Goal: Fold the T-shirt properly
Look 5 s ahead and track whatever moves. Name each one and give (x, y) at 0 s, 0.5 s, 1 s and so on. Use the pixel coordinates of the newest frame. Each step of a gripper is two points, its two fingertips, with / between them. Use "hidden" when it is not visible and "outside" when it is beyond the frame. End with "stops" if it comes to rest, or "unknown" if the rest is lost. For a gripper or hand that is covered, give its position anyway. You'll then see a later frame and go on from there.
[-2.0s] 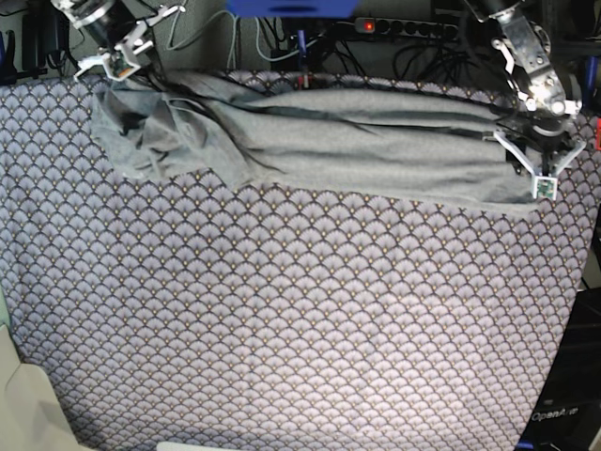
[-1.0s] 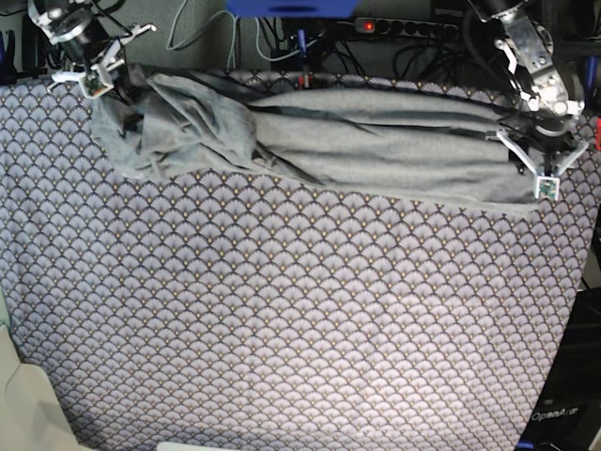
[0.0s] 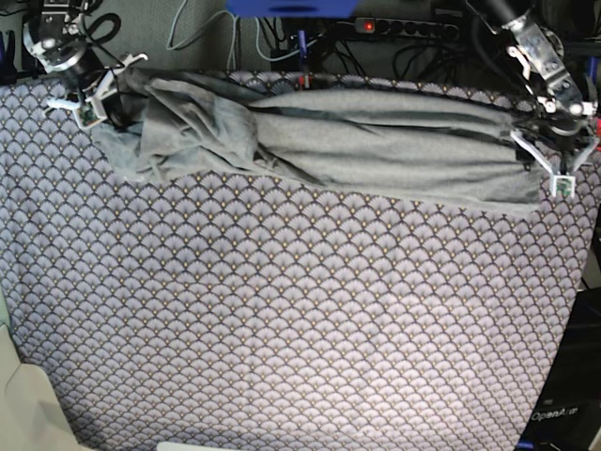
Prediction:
robot's left gripper: (556, 172)/(526, 169) (545, 180)/(516, 179) (543, 174)/(514, 174) (528, 167)/(514, 166) (520, 165)/(519, 165) (542, 168)/(518, 166) (540, 173)/(515, 174) (539, 166)/(514, 168) (524, 169)/(499, 169) (507, 174)/(499, 174) (497, 166)/(495, 166)

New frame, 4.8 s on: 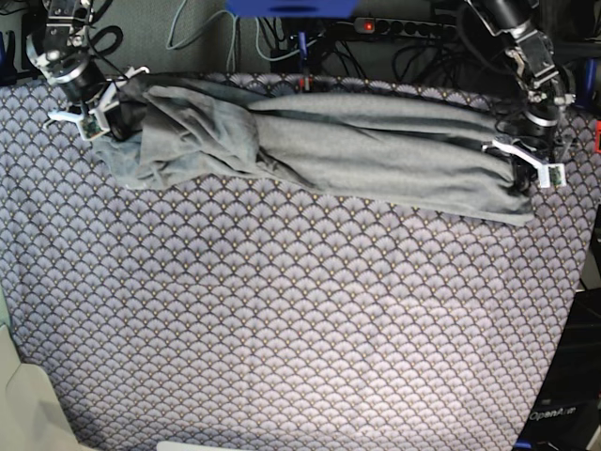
grey T-shirt: (309, 147) (295, 138) (284, 136) (269, 136) (262, 137) (253, 138) stops
robot's left gripper: (501, 174)/(499, 174) (485, 143)/(483, 143) (486, 152)/(485, 152) (418, 158)/(417, 158) (339, 144)/(338, 142) (264, 174)/(263, 173) (258, 166)/(256, 165) (246, 177)/(233, 159) (309, 173)/(296, 158) (335, 141)/(323, 130) (363, 150)/(350, 140)
robot's right gripper: (127, 132)/(126, 133) (127, 132)/(126, 133) (127, 132)/(126, 133) (128, 132)/(126, 133) (127, 135)/(126, 136) (128, 135)/(126, 136) (128, 135)/(126, 136) (128, 134)/(126, 135) (127, 134)/(126, 135) (126, 135)/(124, 136) (90, 152)/(88, 153)

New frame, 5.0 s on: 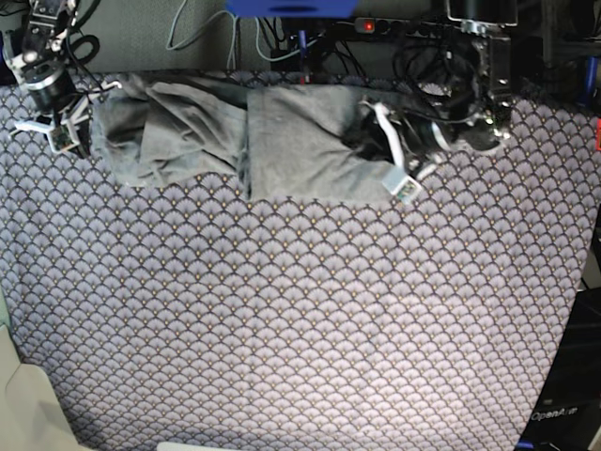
grey T-shirt: (253, 137) (256, 137) (256, 137) (256, 137) (256, 137) (256, 139) (258, 143) (259, 148) (277, 149) (299, 152) (321, 154)
robot's left gripper: (363, 150)/(350, 140) (378, 154)/(365, 145) (378, 154)/(366, 145) (378, 154)/(366, 146) (378, 154)/(366, 146) (379, 155)/(366, 146) (379, 155)/(366, 146) (379, 155)/(366, 146) (375, 162)/(362, 154) (377, 166)/(364, 159) (385, 164)/(371, 156)
robot's right gripper: (90, 152)/(88, 153) (89, 154)/(83, 156) (87, 166)/(72, 167) (101, 131)/(81, 128) (117, 128)/(97, 125) (141, 128)/(126, 126) (126, 143)/(124, 143) (149, 165)/(147, 165) (193, 160)/(190, 161) (236, 159)/(234, 161) (310, 167)/(308, 170)

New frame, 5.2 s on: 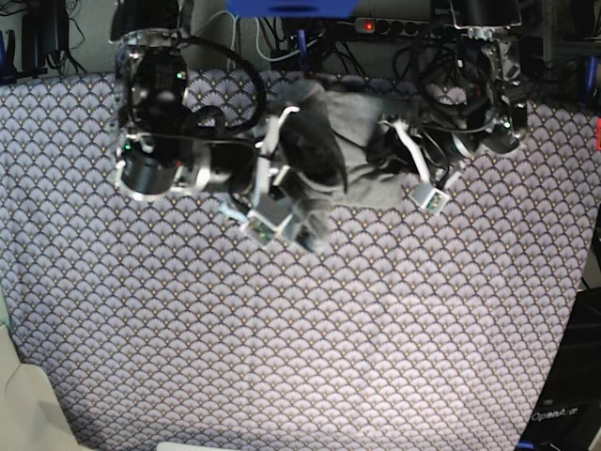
grey T-shirt: (331, 155) (343, 155) (358, 154) (361, 151) stops
robot's left gripper: (385, 163)/(371, 156) (386, 165)/(373, 157) (454, 164)/(440, 161) (456, 167)/(443, 165) (456, 166)/(442, 164) (457, 164)/(444, 162) (462, 160)/(448, 158) (462, 161)/(449, 158) (474, 163)/(459, 158) (469, 149)/(454, 144) (468, 149)/(453, 145)
robot's right gripper: (331, 173)/(329, 176) (355, 167)/(354, 170) (358, 164)/(356, 167) (385, 158)/(383, 161) (379, 146)/(376, 150) (414, 124)/(403, 147) (435, 152)/(424, 176) (390, 166)/(379, 189) (372, 160)/(371, 163) (359, 171)/(357, 174) (360, 153)/(358, 156)

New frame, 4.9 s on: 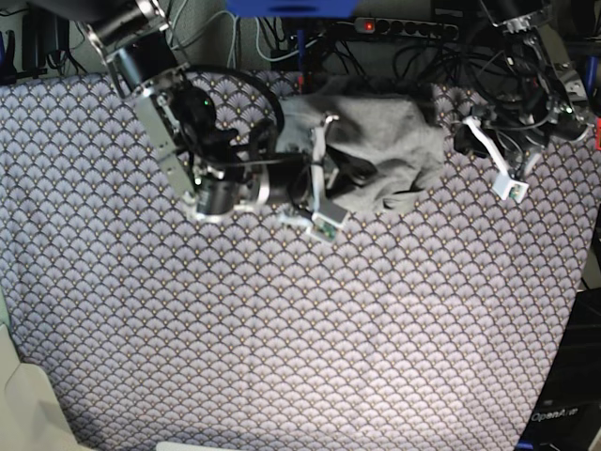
grey T-shirt: (362, 148) (364, 147) (363, 147) (363, 146) (359, 146) (349, 148) (339, 150) (330, 159) (324, 179) (325, 194) (346, 186)
robot's left gripper: (469, 150)/(454, 145) (462, 136)/(447, 131) (438, 131)/(424, 124) (462, 114)/(448, 105) (457, 101)/(444, 89) (441, 107)/(429, 93) (391, 119)/(379, 104) (397, 135)/(384, 122) (385, 162)/(384, 161) (381, 239)/(380, 238) (417, 184)/(416, 183)
robot's right gripper: (370, 169)/(368, 172) (349, 133)/(347, 136) (342, 145)/(340, 148) (345, 146)/(343, 150) (345, 146)/(343, 150) (335, 154)/(333, 158) (336, 155)/(334, 159) (289, 198)/(287, 202) (223, 206)/(220, 208) (212, 196)/(209, 198) (215, 198)/(213, 200)

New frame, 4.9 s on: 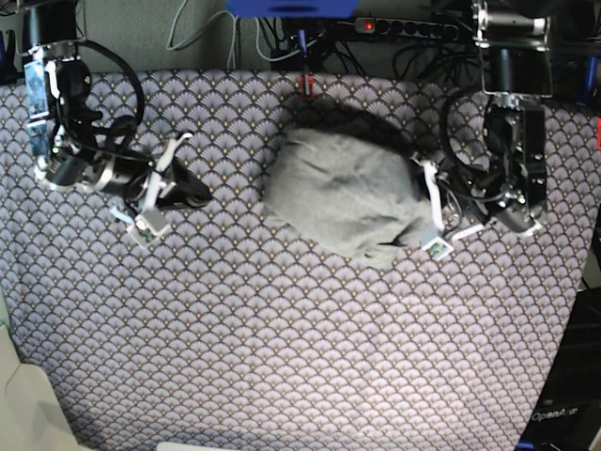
grey T-shirt: (346, 186) (347, 186) (347, 186) (339, 191) (335, 196) (338, 199) (339, 199) (348, 199) stops
robot's left gripper: (417, 186)/(416, 185) (431, 192)/(412, 177) (446, 172)/(427, 159) (399, 189)/(399, 188) (390, 217)/(389, 217) (404, 212)/(404, 212) (405, 210)/(405, 210) (405, 219)/(405, 219) (384, 259)/(384, 259) (419, 285)/(419, 285) (432, 214)/(431, 213)
robot's right gripper: (211, 198)/(208, 200) (217, 196)/(215, 198) (218, 196)/(215, 198) (218, 195)/(216, 197) (217, 190)/(215, 192) (237, 204)/(235, 206) (263, 205)/(261, 207) (287, 163)/(285, 166) (319, 115)/(317, 118) (298, 110)/(297, 113) (270, 158)/(268, 161)

